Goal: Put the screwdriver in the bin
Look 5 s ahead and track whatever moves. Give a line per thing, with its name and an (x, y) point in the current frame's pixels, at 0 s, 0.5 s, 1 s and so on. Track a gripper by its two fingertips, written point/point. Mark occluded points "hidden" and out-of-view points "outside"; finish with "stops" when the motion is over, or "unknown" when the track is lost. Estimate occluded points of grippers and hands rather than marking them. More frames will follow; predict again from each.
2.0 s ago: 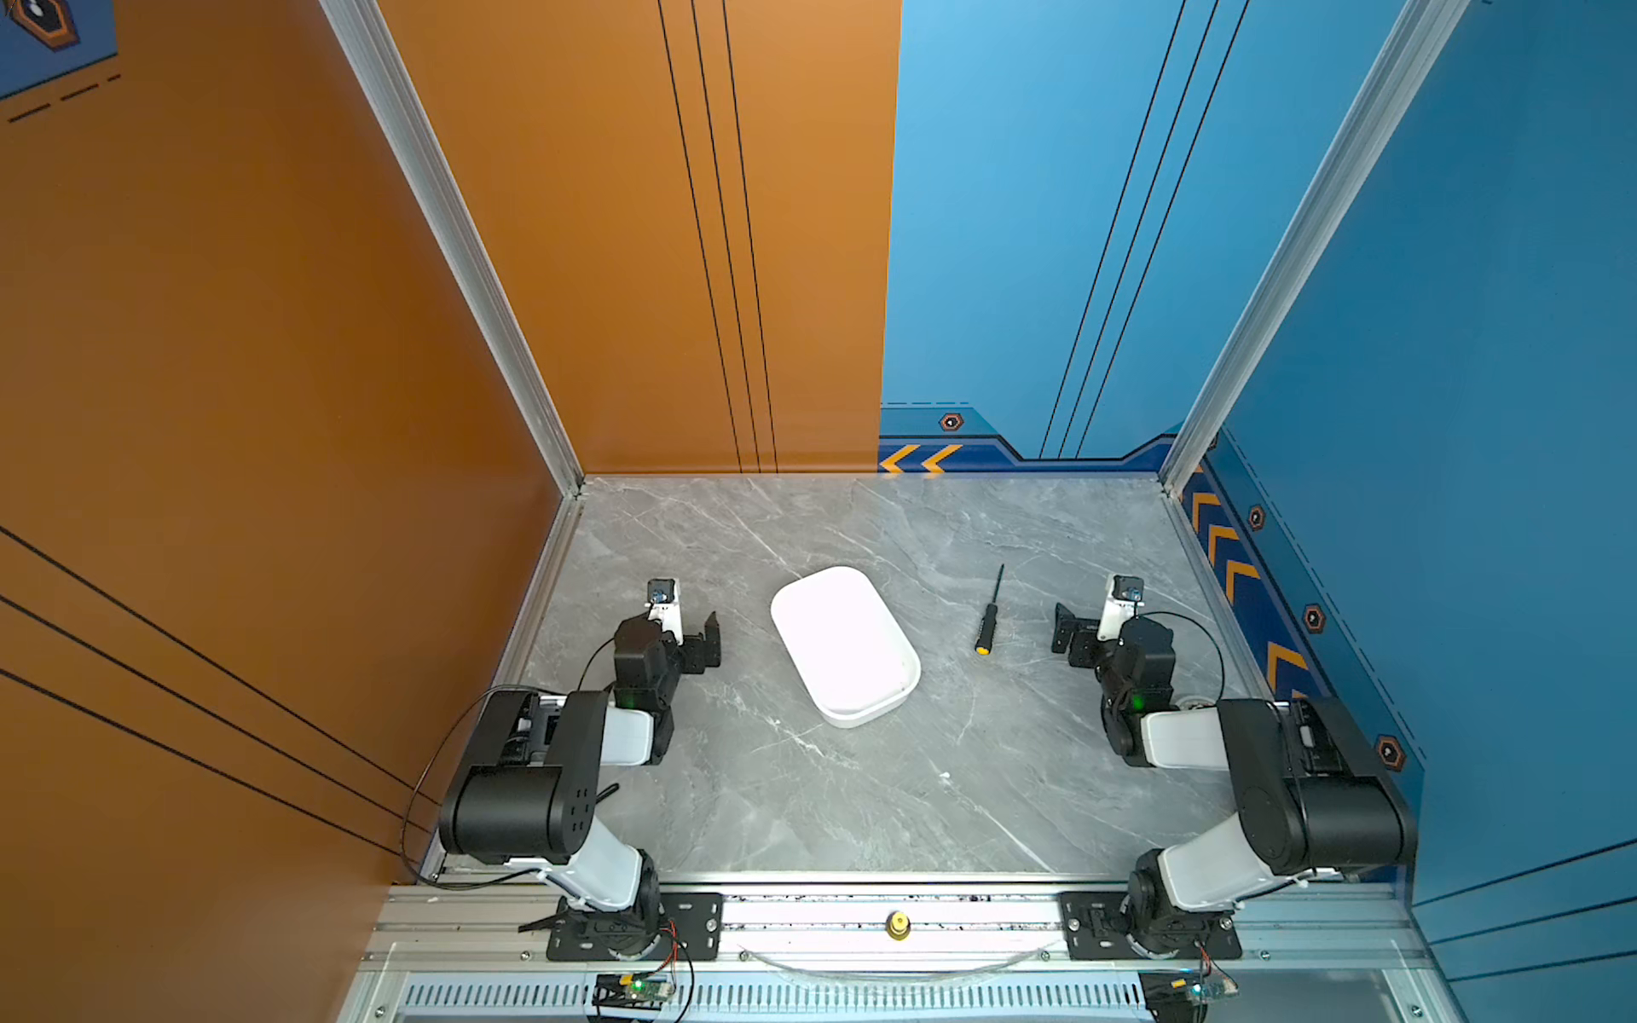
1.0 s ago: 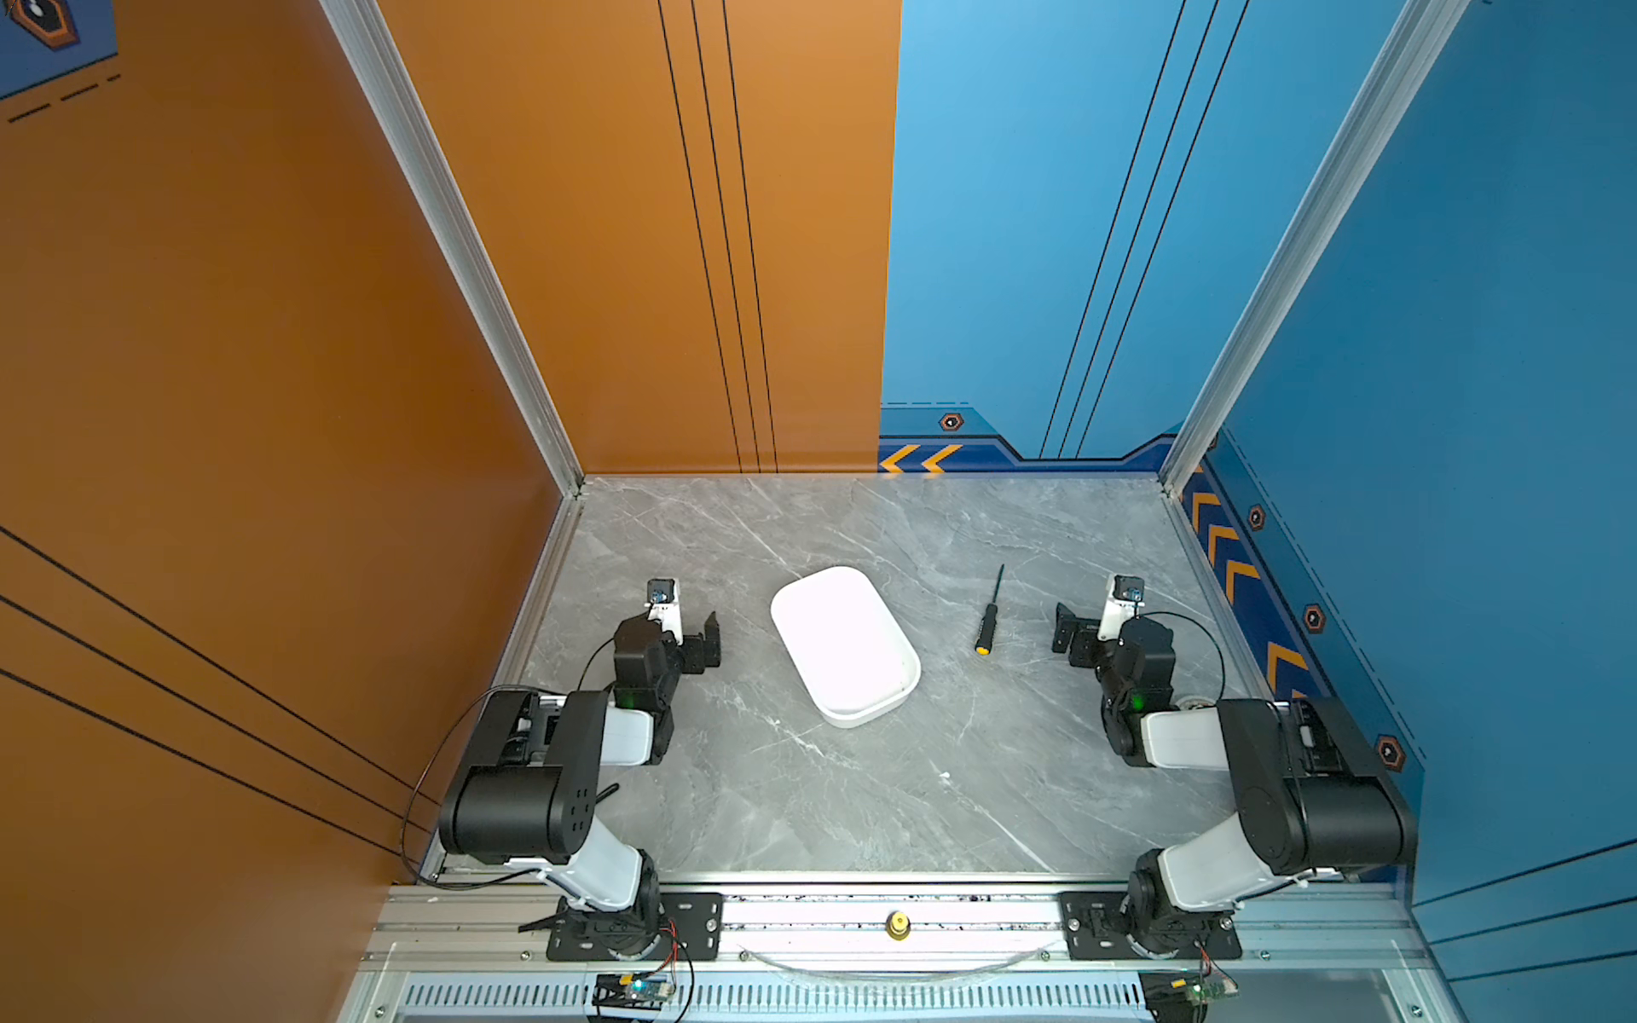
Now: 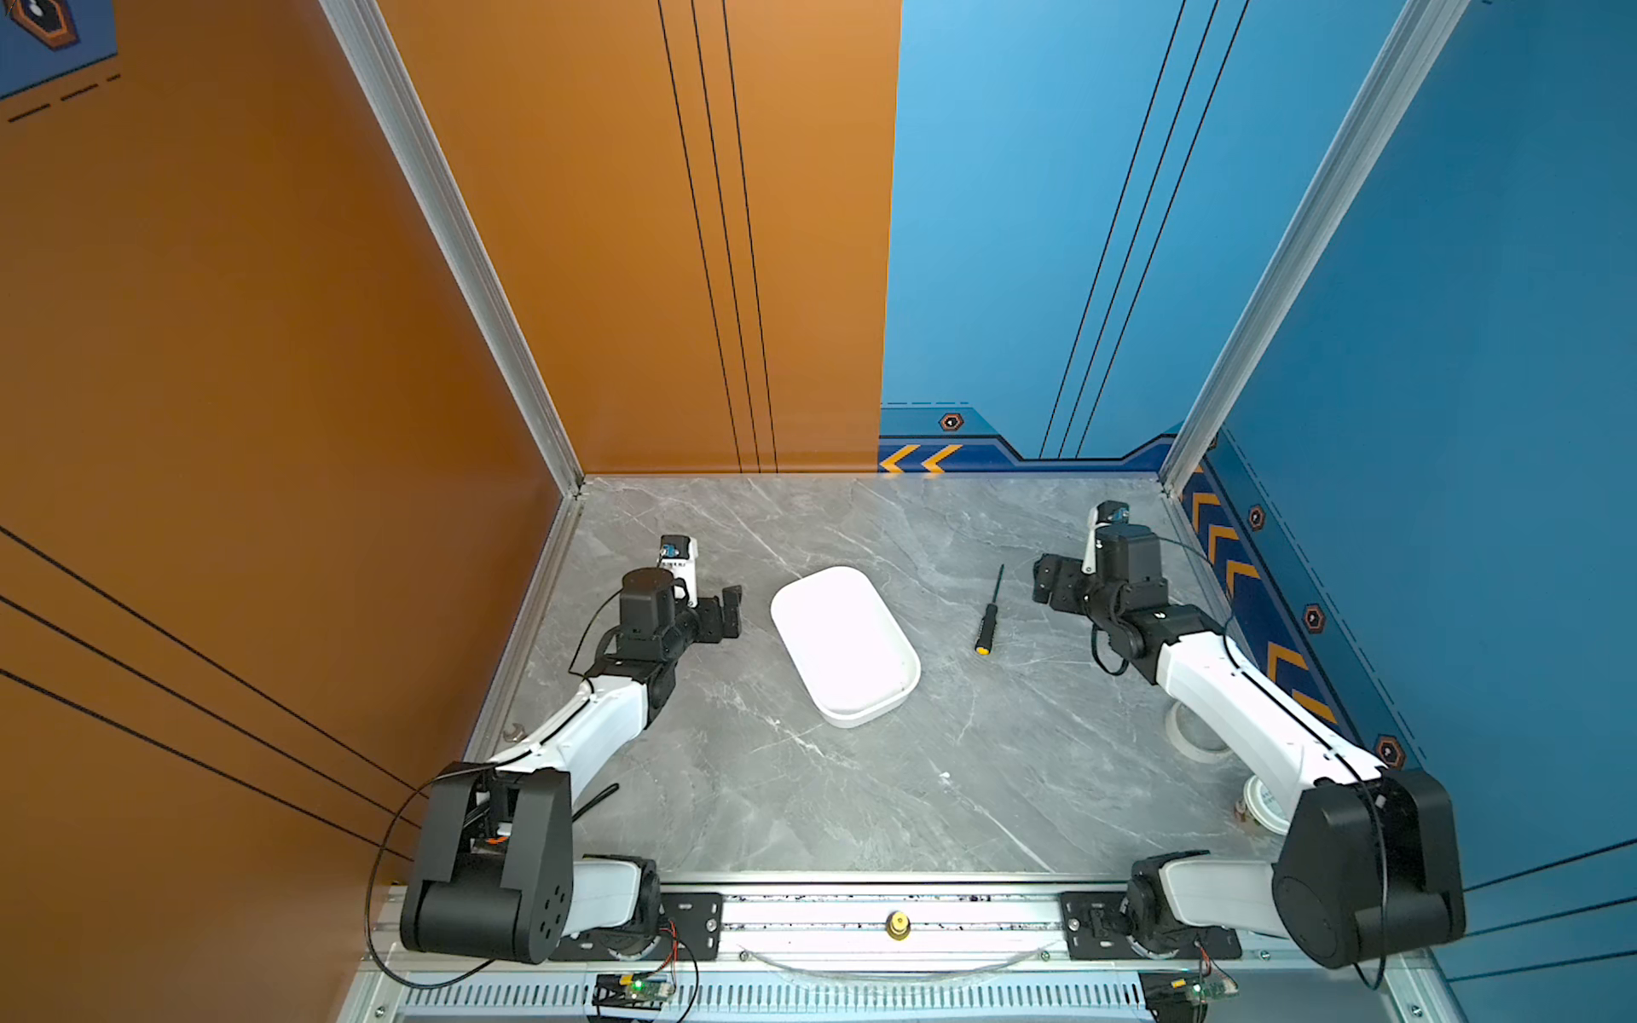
left gripper: (739, 586)/(698, 586) (764, 599)/(750, 622) (775, 609)/(768, 636) (777, 611)/(769, 635) (787, 606)/(780, 627) (817, 610)/(810, 625) (840, 588)/(829, 606) (845, 590)/(835, 608) (833, 583)/(823, 604) (804, 586)/(796, 609) (770, 589)/(762, 612)
right gripper: (1039, 560)/(1079, 560) (989, 599)/(1023, 602) (972, 618)/(1007, 621) stops

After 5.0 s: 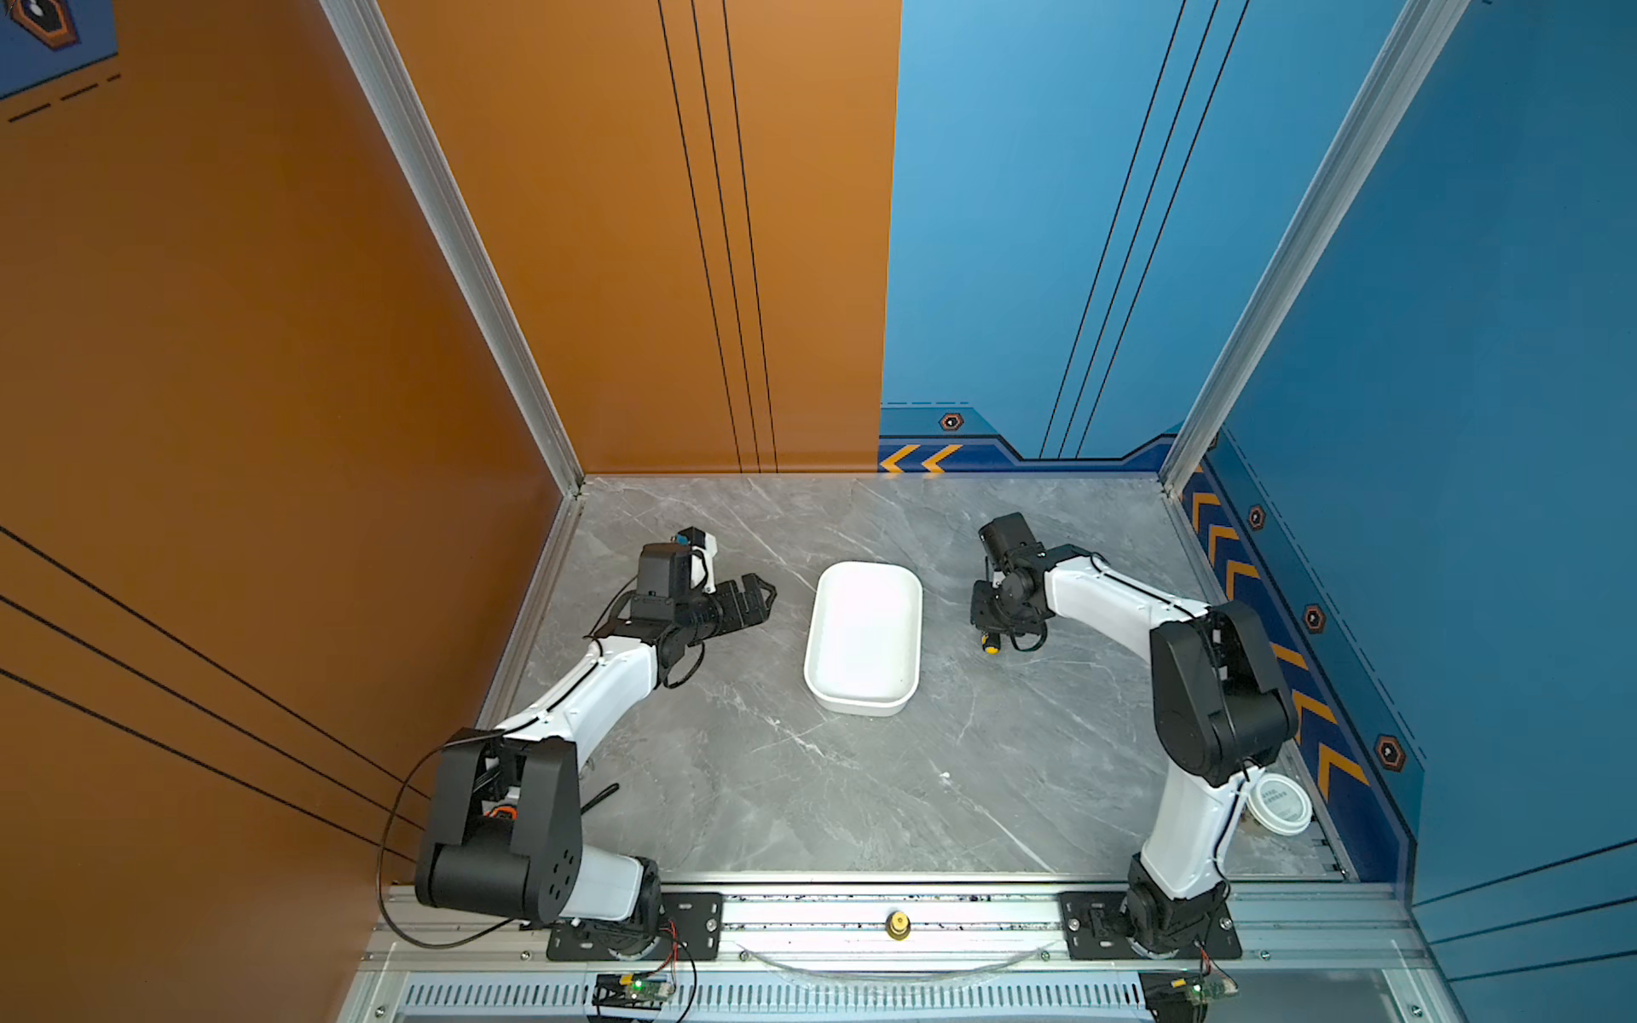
black and yellow screwdriver: (992, 614) (936, 586) (883, 627) (878, 639) stops
left gripper: (773, 588)/(765, 611) (729, 601)/(726, 629) (732, 604)/(729, 632) (732, 604)/(731, 632) (732, 604)/(732, 632) (732, 604)/(732, 632) (732, 608)/(729, 636) (703, 603)/(685, 620) (693, 609)/(657, 612) (710, 605)/(666, 605) (713, 610)/(669, 610)
right gripper: (985, 624)/(1000, 624) (926, 606)/(944, 606) (870, 639)/(888, 642) (865, 652)/(883, 655) (863, 655)/(880, 657) (862, 657)/(883, 660) (856, 657)/(887, 660) (950, 565)/(987, 568) (1055, 587)/(1095, 588) (1084, 610)/(1127, 612) (1062, 615)/(1106, 615)

